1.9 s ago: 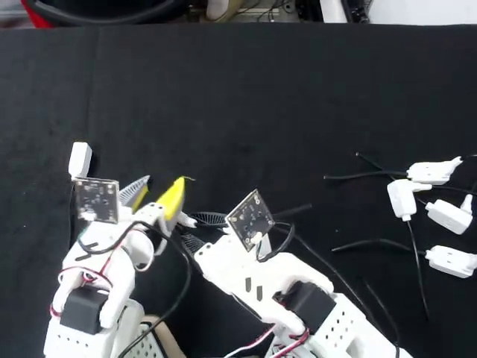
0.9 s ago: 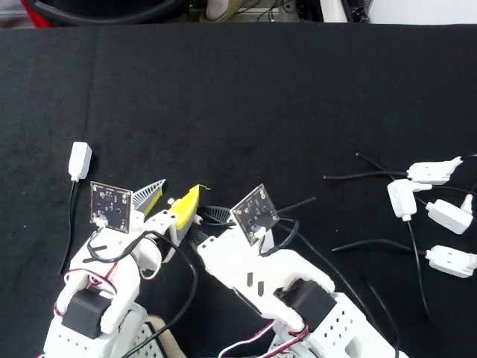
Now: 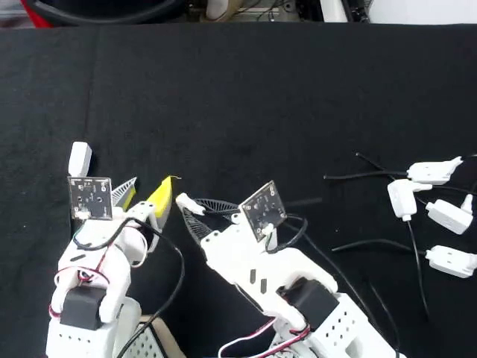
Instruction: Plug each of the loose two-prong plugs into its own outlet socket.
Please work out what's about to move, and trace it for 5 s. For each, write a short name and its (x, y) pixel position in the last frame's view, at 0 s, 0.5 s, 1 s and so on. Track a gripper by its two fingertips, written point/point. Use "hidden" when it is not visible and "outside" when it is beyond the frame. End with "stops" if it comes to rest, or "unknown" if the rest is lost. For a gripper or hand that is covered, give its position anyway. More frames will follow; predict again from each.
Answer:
white two-prong plug with black cord: (191, 205) (191, 205) (191, 205) (192, 206) (191, 208) (189, 211) (189, 212) (190, 211) (189, 209) (207, 197) (215, 192)
left gripper: (136, 177)/(170, 177) (135, 178)/(169, 177) (141, 180)/(175, 179) (144, 176)/(177, 174) (155, 177)/(188, 178) (165, 178)/(198, 181) (167, 178)/(200, 182) (162, 177)/(196, 181) (79, 177)/(113, 164) (39, 183)/(70, 167) (52, 168)/(86, 159)
right gripper: (183, 209)/(192, 199) (182, 208)/(192, 199) (182, 208)/(192, 199) (182, 209)/(193, 200) (182, 212)/(192, 203) (181, 215)/(192, 205) (181, 215)/(192, 205) (182, 213)/(192, 204) (180, 213)/(190, 202) (199, 200)/(209, 191) (206, 195)/(217, 186)

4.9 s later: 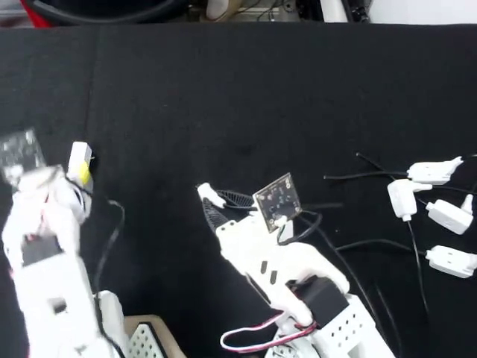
white outlet socket with black cord: (80, 161) (80, 161) (86, 160) (92, 159) (151, 183) (190, 205) (191, 209) (191, 208) (192, 207) (193, 206) (191, 200)
white two-prong plug with black cord: (212, 196) (230, 176) (231, 175) (232, 175) (259, 163) (283, 155) stops
left gripper: (51, 172)/(85, 163) (57, 152)/(89, 147) (69, 152)/(96, 149) (81, 152)/(103, 151) (150, 172)/(167, 177) (193, 192)/(209, 200) (191, 195)/(208, 204) (187, 199)/(203, 207) (182, 204)/(198, 214) (178, 210)/(193, 220) (169, 202)/(183, 211)
right gripper: (203, 199)/(213, 190) (221, 180)/(232, 172) (222, 180)/(233, 172) (223, 180)/(235, 172) (250, 168)/(263, 161) (273, 160)/(286, 154) stops

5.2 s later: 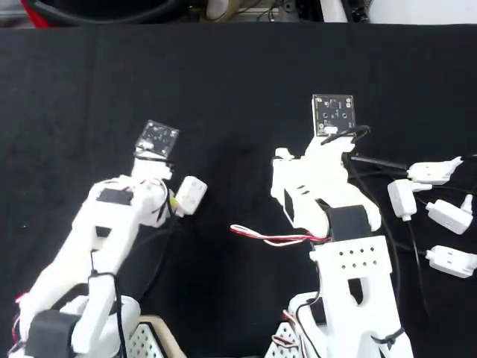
white outlet socket with black cord: (189, 197) (185, 195) (185, 195) (185, 195) (185, 195) (185, 195) (186, 195) (187, 195) (235, 192) (313, 186) (421, 202)
white two-prong plug with black cord: (286, 155) (278, 159) hidden hidden (189, 190) (191, 187) (191, 185) (191, 182) (242, 178) (328, 172) hidden
white socket and plug pair: (403, 198) (403, 198) (403, 198) (403, 198) (403, 198) (403, 198) (403, 198) (403, 198) (403, 198) (403, 198) (441, 198)
left gripper: (164, 195)/(177, 204) (140, 184)/(151, 186) (95, 218)/(104, 218) (88, 229)/(96, 229) stops
right gripper: (277, 160)/(289, 154) (269, 163)/(282, 157) (204, 192)/(210, 181) (186, 204)/(191, 193) (187, 195)/(193, 184) (188, 192)/(194, 181) (187, 190)/(194, 179) (187, 187)/(194, 177) (239, 183)/(246, 172) (324, 177)/(332, 166) (440, 203)/(446, 192)

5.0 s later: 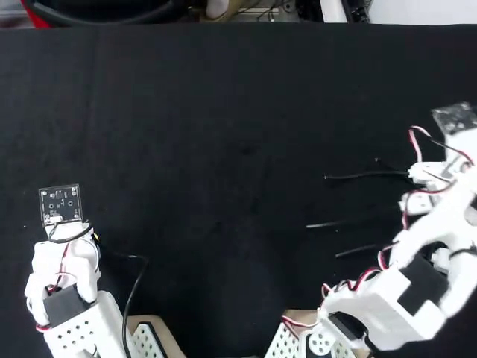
white outlet socket with black cord: (421, 202) (426, 225) hidden hidden hidden (421, 234) stops
white socket and plug pair: (441, 198) (449, 206) hidden hidden hidden (446, 207) stops
white socket and plug pair: (455, 262) (464, 268) stops
left gripper: (86, 232)/(94, 232) (87, 232)/(94, 232) (106, 232)/(114, 233) (116, 232)/(124, 233) (111, 231)/(119, 232) (106, 230)/(113, 231) stops
right gripper: (440, 203)/(446, 192) (444, 226)/(451, 211) (411, 226)/(423, 214) (366, 228)/(380, 220) (322, 240)/(335, 233) (291, 248)/(303, 244) (298, 247)/(311, 243) stops

